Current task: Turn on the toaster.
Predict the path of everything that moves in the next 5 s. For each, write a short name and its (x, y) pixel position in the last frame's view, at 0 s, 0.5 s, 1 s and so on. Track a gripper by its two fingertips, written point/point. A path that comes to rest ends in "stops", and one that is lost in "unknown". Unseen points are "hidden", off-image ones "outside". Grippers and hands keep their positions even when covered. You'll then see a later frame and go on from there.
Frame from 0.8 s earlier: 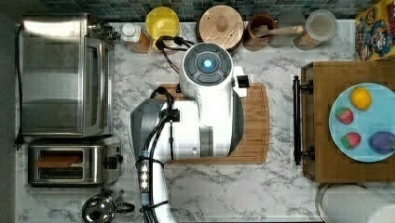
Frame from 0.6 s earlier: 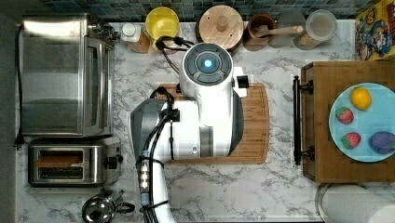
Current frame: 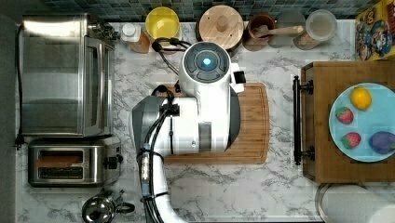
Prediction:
gripper: (200, 102)/(195, 99) (189, 102)/(183, 100) (159, 105)/(153, 104) (134, 117)/(128, 117) (122, 134)/(116, 135) (119, 148)/(113, 149) (116, 165)/(110, 166) (110, 158)/(104, 159) (118, 164)/(112, 165) (115, 160)/(109, 160) (116, 159)/(111, 160)

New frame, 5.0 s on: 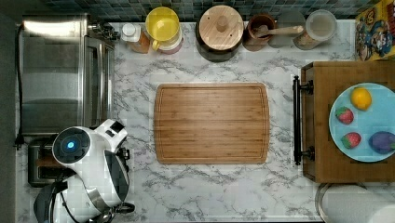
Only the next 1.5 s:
brown bread slice: (59, 161) (63, 159) stops

